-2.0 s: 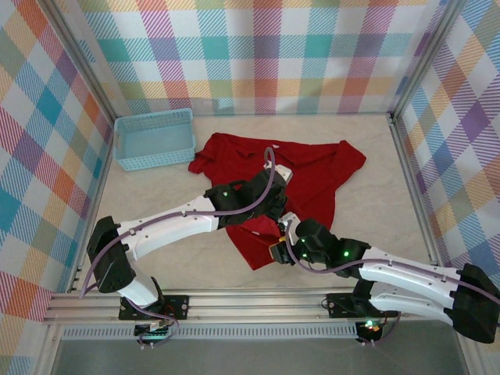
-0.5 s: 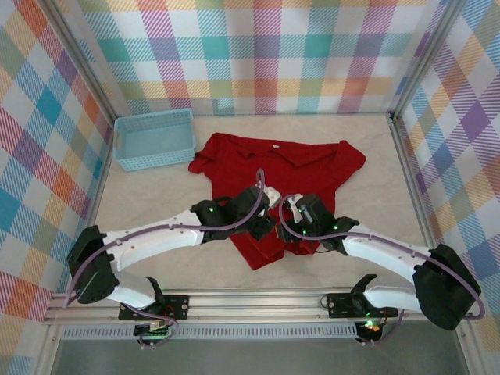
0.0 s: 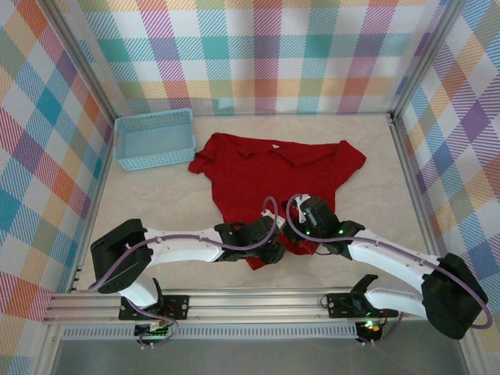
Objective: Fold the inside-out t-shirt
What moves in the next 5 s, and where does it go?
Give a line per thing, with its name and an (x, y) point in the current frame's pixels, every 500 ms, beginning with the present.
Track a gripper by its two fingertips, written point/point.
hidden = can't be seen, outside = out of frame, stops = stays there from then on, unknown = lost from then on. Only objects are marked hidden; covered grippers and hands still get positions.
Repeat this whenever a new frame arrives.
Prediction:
robot's left gripper: (267, 240)/(280, 249) (260, 239)/(279, 250) (270, 221)/(282, 226) (269, 216)/(270, 216) (270, 213)/(270, 213) (270, 209)/(270, 209) (263, 213)/(264, 213) (249, 212)/(249, 212) (242, 211)/(242, 211) (261, 195)/(261, 195) (275, 176)/(275, 177)
robot's right gripper: (285, 226)/(294, 224) (285, 222)/(286, 221) (286, 218)/(287, 218) (284, 235)/(292, 233) (274, 237)/(281, 232) (263, 237)/(271, 231) (262, 243)/(273, 235) (264, 234)/(279, 224) (273, 233)/(290, 226) (262, 219)/(279, 211) (256, 208)/(272, 199)

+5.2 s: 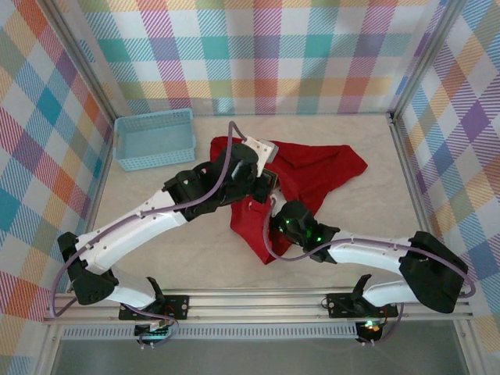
red t-shirt: (277, 185) (279, 182) (276, 179) (271, 175) (267, 175) (267, 181) (266, 189) (277, 202) (280, 207) (278, 205) (274, 202)
robot's left gripper: (273, 175)/(273, 175) (275, 178)/(276, 178) (273, 175)/(273, 175) (289, 155)/(290, 155) (289, 145)/(289, 146) (264, 128)/(264, 128) (214, 116)/(214, 116) (236, 160)/(237, 160) (223, 184)/(238, 184) (243, 179)/(262, 187) (262, 162)/(262, 162)
robot's right gripper: (249, 208)/(265, 198) (255, 190)/(269, 185) (262, 169)/(278, 171) (258, 162)/(281, 168) (255, 164)/(277, 166) (271, 176)/(272, 176) (271, 192)/(271, 192) (282, 195)/(282, 195) (279, 206)/(280, 206) (276, 197)/(277, 197) (272, 202)/(272, 202)

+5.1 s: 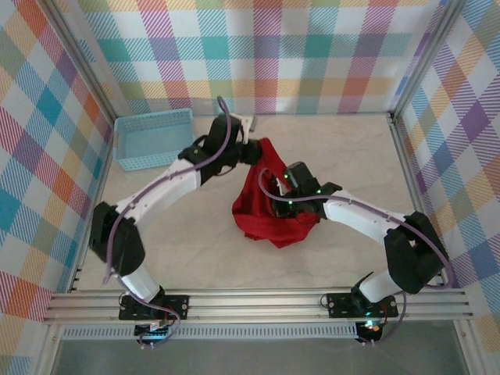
red t-shirt: (273, 202) (273, 209) (277, 223) (274, 228) (277, 234) (278, 229) (275, 213) (266, 207) (246, 199) (243, 196) (245, 174)
robot's left gripper: (260, 147)/(260, 147) (232, 176)/(232, 176) (225, 212)/(242, 212) (245, 192)/(265, 194) (266, 217)/(280, 223) (254, 187)/(255, 187) (243, 163)/(244, 163) (233, 163)/(233, 163) (234, 144)/(235, 144) (235, 146)/(235, 146) (201, 103)/(201, 103)
robot's right gripper: (270, 206)/(270, 206) (278, 201)/(278, 201) (279, 191)/(280, 191) (292, 199)/(292, 199) (293, 209)/(293, 209) (310, 197)/(310, 197) (302, 172)/(303, 172) (285, 188)/(301, 186) (273, 221)/(289, 219) (259, 202)/(271, 202) (293, 158)/(294, 157)

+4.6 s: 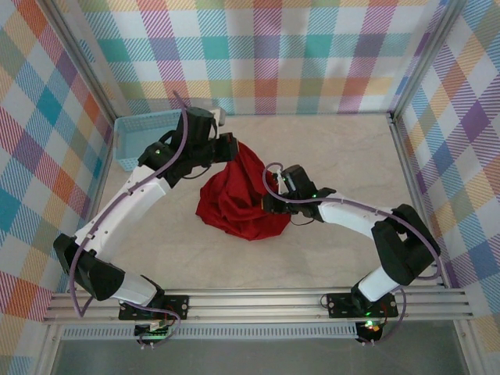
red t-shirt: (243, 196) (250, 180) (273, 206) (273, 212) (273, 213) (274, 207) (275, 190) (267, 207) (264, 205) stops
robot's left gripper: (234, 144)/(234, 144) (197, 103)/(197, 103) (257, 195)/(257, 195) (242, 206)/(265, 210) (214, 205)/(234, 199) (233, 198)/(233, 198) (201, 174)/(201, 174) (221, 198)/(244, 200) (264, 211)/(288, 219) (275, 209)/(275, 209) (255, 200)/(256, 200)
robot's right gripper: (263, 204)/(269, 204) (302, 148)/(303, 148) (318, 202)/(319, 202) (324, 208)/(336, 212) (308, 215)/(324, 219) (317, 211)/(317, 212) (334, 182)/(335, 183) (293, 195)/(294, 195) (281, 189)/(282, 189) (285, 189)/(286, 189) (285, 197)/(295, 197)

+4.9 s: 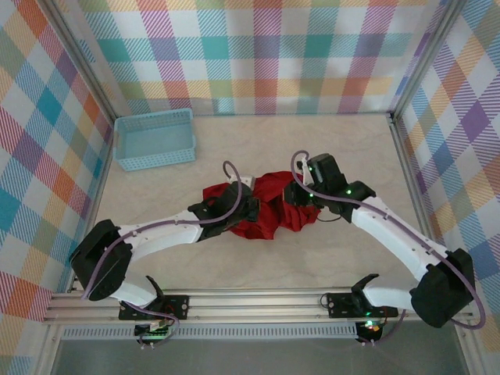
robot's left gripper: (256, 203)/(257, 203) (246, 195)/(246, 195) (221, 172)/(221, 172) (230, 190)/(230, 190) (234, 184)/(234, 184) (237, 178)/(243, 178) (243, 187)/(259, 188) (252, 197)/(266, 198) (261, 191)/(261, 191) (252, 213)/(252, 213) (254, 219)/(254, 219)
robot's right gripper: (286, 193)/(295, 192) (290, 199)/(291, 199) (310, 196)/(311, 196) (307, 212)/(314, 212) (268, 212)/(280, 208) (280, 197)/(280, 196) (280, 188)/(281, 188) (279, 192)/(279, 192) (283, 194)/(284, 194) (296, 191)/(296, 191) (276, 205)/(285, 201)

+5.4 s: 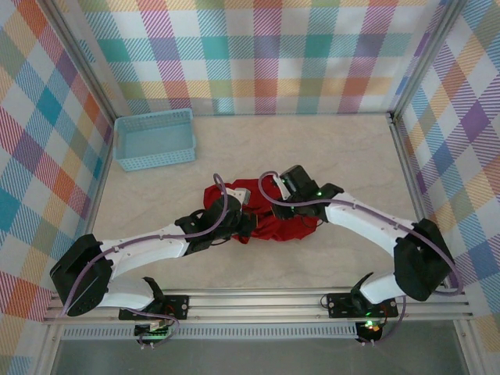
red t-shirt: (262, 208) (262, 208) (262, 209) (265, 210) (267, 212) (266, 211) (261, 212) (255, 214) (249, 215) stops
robot's left gripper: (255, 218)/(255, 218) (258, 212)/(258, 212) (251, 217)/(253, 217) (238, 230)/(251, 233) (226, 209)/(245, 211) (239, 203)/(257, 203) (222, 204)/(240, 203) (216, 212)/(234, 210) (224, 219)/(242, 216) stops
robot's right gripper: (277, 208)/(285, 204) (283, 208)/(285, 207) (293, 224)/(294, 224) (295, 241)/(301, 240) (276, 240)/(287, 238) (282, 239)/(286, 239) (306, 248)/(307, 248) (323, 229)/(330, 231) (284, 243)/(293, 241) (282, 235)/(290, 234) (292, 244)/(294, 243)

